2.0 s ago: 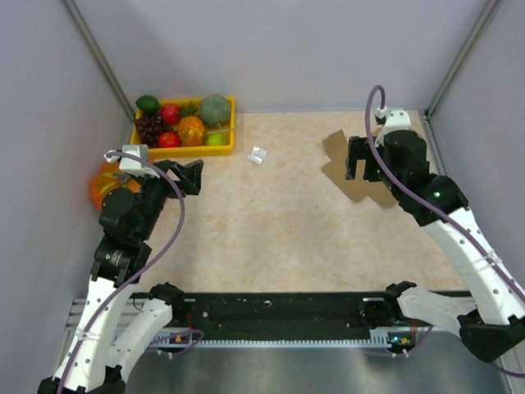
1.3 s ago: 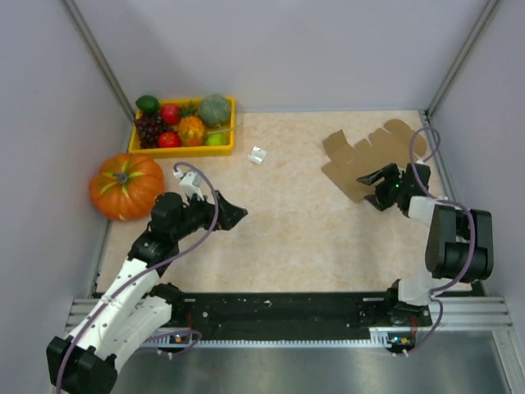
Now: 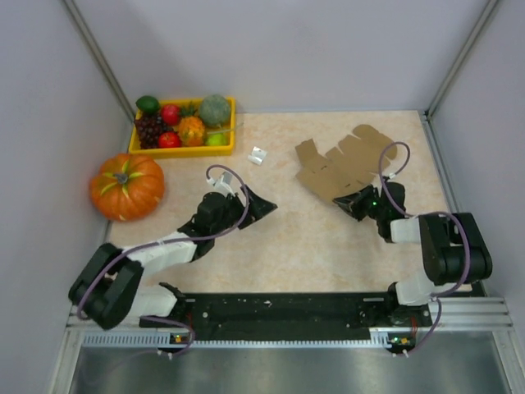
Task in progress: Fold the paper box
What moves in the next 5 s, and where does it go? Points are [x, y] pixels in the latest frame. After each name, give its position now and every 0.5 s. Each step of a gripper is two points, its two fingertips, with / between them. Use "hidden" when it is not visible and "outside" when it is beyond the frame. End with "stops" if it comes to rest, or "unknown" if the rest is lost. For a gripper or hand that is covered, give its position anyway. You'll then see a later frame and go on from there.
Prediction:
brown cardboard box blank: [346, 167] [336, 176] [322, 185] [304, 203] [290, 209] [276, 216] [277, 212] [282, 241] [283, 228] [281, 222] [281, 221]
robot's left gripper: [261, 214]/[275, 205] [298, 199]/[309, 192] [294, 200]/[296, 200] [262, 211]/[262, 211] [259, 203]/[260, 203] [253, 209]/[253, 209] [233, 167]/[252, 178] [226, 188]/[239, 189] [251, 187]/[264, 185] [256, 185]/[268, 184] [267, 176]/[270, 176]
robot's right gripper: [334, 200]/[334, 200] [326, 206]/[326, 206] [314, 213]/[320, 224] [314, 190]/[329, 183] [299, 176]/[310, 155] [294, 185]/[294, 185] [306, 186]/[307, 186] [318, 224]/[318, 224] [319, 216]/[319, 216] [319, 212]/[319, 212] [318, 210]/[318, 210]

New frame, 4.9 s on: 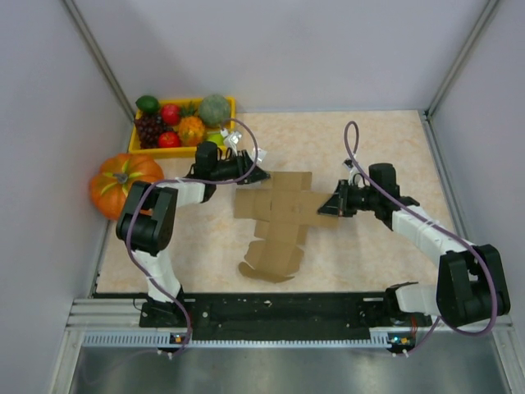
robot's left gripper: [265, 175]/[269, 175] [267, 180]/[267, 180] [268, 178]/[268, 178] [271, 182]/[271, 182] [249, 163]/[253, 165] [272, 176]/[275, 178] [276, 181]/[281, 188] [281, 184]/[281, 184] [236, 206]/[245, 209] [245, 222]/[257, 225] [251, 212]/[265, 217]
robot's right gripper: [318, 211]/[318, 211] [317, 196]/[333, 196] [292, 178]/[301, 169] [285, 185]/[285, 185] [285, 188]/[285, 187] [285, 189]/[285, 189] [284, 188]/[284, 188] [284, 186]/[284, 186] stops

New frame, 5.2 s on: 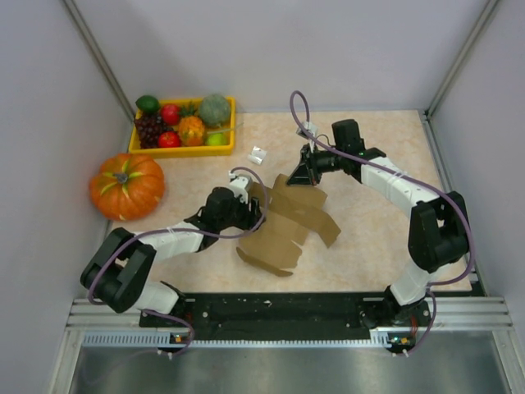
brown cardboard box blank: [282, 222] [283, 222] [282, 224] [284, 226] [286, 230] [288, 231] [294, 222] [296, 218] [294, 217] [296, 214] [300, 222]
robot's left gripper: [252, 213]/[264, 217] [264, 218]/[264, 218] [261, 218]/[264, 219] [229, 204]/[247, 203] [238, 203]/[252, 206] [252, 205]/[252, 205] [251, 203]/[251, 203] [250, 203]/[250, 203] [248, 202]/[248, 202] [250, 201]/[250, 201] [256, 203]/[256, 203]
robot's right gripper: [286, 183]/[286, 183] [285, 180]/[285, 180] [284, 185]/[284, 185] [290, 186]/[290, 186] [285, 189]/[285, 189] [287, 194]/[287, 194] [288, 190]/[301, 178] [299, 170]/[326, 182] [298, 176]/[305, 197] [296, 191]/[296, 191] [300, 201]/[300, 201]

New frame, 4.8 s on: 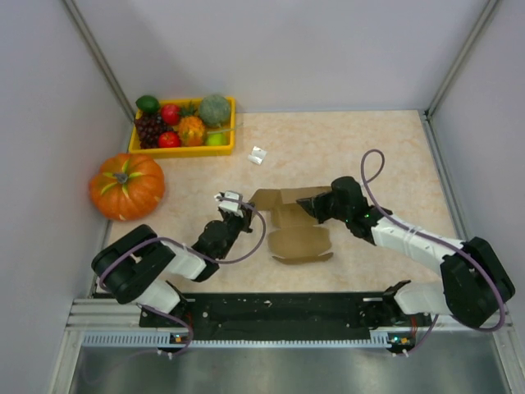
brown cardboard box blank: [299, 222] [303, 224] [315, 226] [331, 219] [330, 222] [328, 220] [314, 206] [320, 211] [324, 216] stops
robot's left gripper: [253, 203]/[253, 203] [265, 207]/[265, 207] [280, 215]/[280, 215] [284, 218]/[284, 218] [282, 218]/[282, 218] [281, 218]/[281, 218] [265, 195]/[265, 195] [289, 203]/[289, 203] [295, 208]/[304, 211] [273, 199]/[278, 202] [296, 199]/[301, 204]
robot's right gripper: [298, 201]/[298, 201] [302, 206]/[302, 206] [310, 213]/[310, 213] [316, 221]/[320, 230] [333, 195]/[339, 213] [323, 199]/[324, 201] [310, 182]/[310, 182] [315, 190]/[315, 190] [319, 197]/[319, 197] stops

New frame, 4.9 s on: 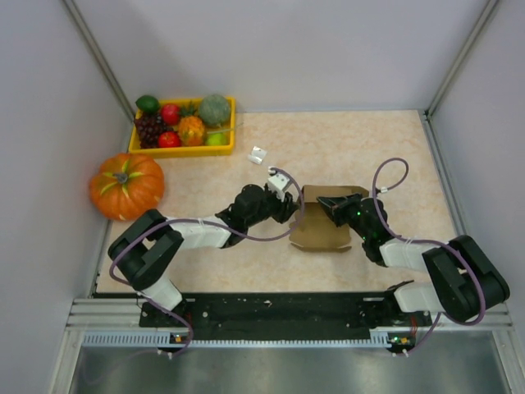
robot's left gripper: [292, 200]/[299, 205] [277, 200]/[289, 209] [280, 206]/[291, 215] [295, 203]/[303, 211] [297, 196]/[305, 202] [309, 187]/[309, 188] [306, 188]/[306, 188] [300, 192]/[307, 193] [277, 201]/[293, 206] [287, 188]/[302, 189] [283, 184]/[298, 192]
robot's right gripper: [319, 198]/[319, 198] [319, 198]/[319, 198] [319, 198]/[319, 198] [319, 198]/[319, 198] [320, 195]/[320, 195] [323, 193]/[323, 193] [321, 194]/[321, 194] [320, 198]/[320, 198] [315, 202]/[315, 202] [314, 201]/[316, 207] [332, 203]/[354, 209]

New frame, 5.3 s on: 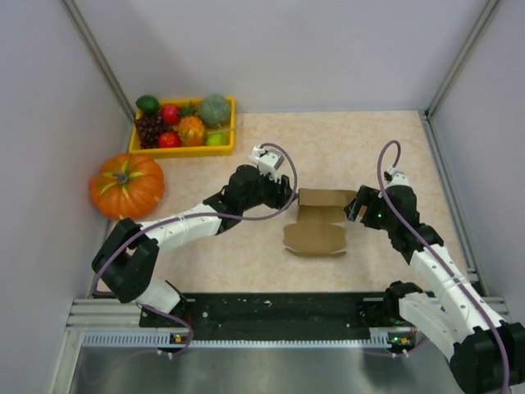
brown cardboard box blank: [318, 222] [319, 222] [320, 222] [320, 221] [318, 220] [313, 217] [308, 217] [305, 219] [304, 221] stops
robot's left gripper: [283, 188]/[296, 194] [288, 200]/[306, 207] [290, 209]/[303, 215] [296, 204]/[300, 206] [298, 200]/[299, 200] [293, 200]/[293, 200] [285, 200]/[286, 200] [279, 203]/[279, 203] stops
robot's right gripper: [346, 208]/[368, 214] [336, 195]/[355, 199] [334, 190]/[350, 196] [327, 194]/[340, 200] [324, 196]/[336, 203] [321, 196]/[321, 196] [314, 189]/[326, 198] [327, 222]/[332, 222] [321, 212]/[327, 212] [309, 208]/[312, 208] [311, 214]/[316, 214]

